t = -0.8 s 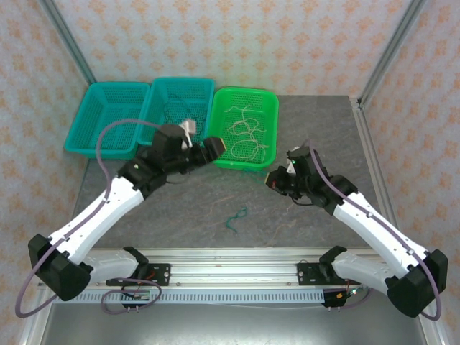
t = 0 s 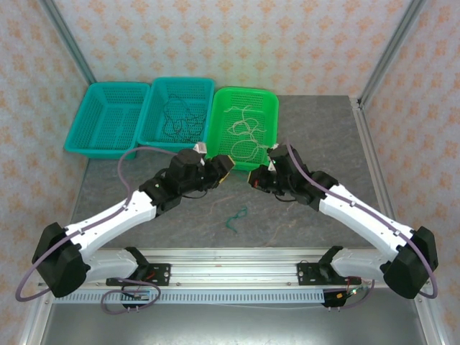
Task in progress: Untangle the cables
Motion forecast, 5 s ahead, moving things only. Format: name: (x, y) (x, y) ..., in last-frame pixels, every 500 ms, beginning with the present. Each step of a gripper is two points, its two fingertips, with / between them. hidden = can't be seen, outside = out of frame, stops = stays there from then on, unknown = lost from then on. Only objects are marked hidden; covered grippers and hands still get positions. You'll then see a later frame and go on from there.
thin green cable: (241, 173) (230, 165) (139, 127) (122, 130) hidden hidden (115, 138) (115, 138) hidden (115, 138) (115, 138)
thin green cable: (236, 218) (236, 218) (236, 218) (236, 218) (236, 218) (236, 218) (236, 218) (236, 221) hidden (118, 124) (117, 131)
robot's left gripper: (228, 170)/(234, 163) (225, 159)/(225, 159) (144, 113)/(144, 113) (109, 120)/(112, 110) (133, 121)/(138, 108) (207, 186)/(219, 185) (227, 214)/(242, 219) (233, 220)/(233, 220) (193, 147)/(193, 147) (118, 105)/(118, 105) (107, 133)/(115, 123)
robot's right gripper: (250, 178)/(250, 178) (246, 173)/(252, 175) (262, 160)/(271, 165) (267, 160)/(276, 165) (262, 162)/(272, 168) (259, 164)/(270, 170) (266, 166)/(276, 173) (268, 174)/(282, 178) (260, 164)/(275, 164) (256, 146)/(275, 149) (277, 150)/(299, 158)

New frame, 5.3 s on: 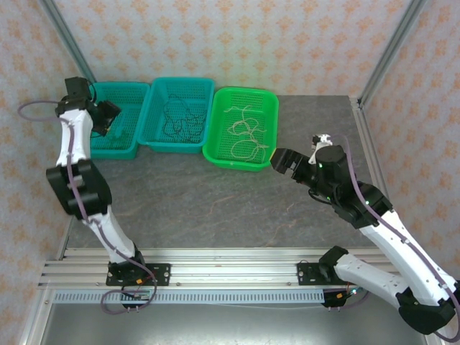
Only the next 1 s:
robot's left gripper: (109, 127)/(117, 114) (156, 151)/(171, 144) (123, 176)/(152, 169)
robot's right gripper: (276, 153)/(298, 163) (289, 156)/(317, 162) (321, 170)/(345, 178)

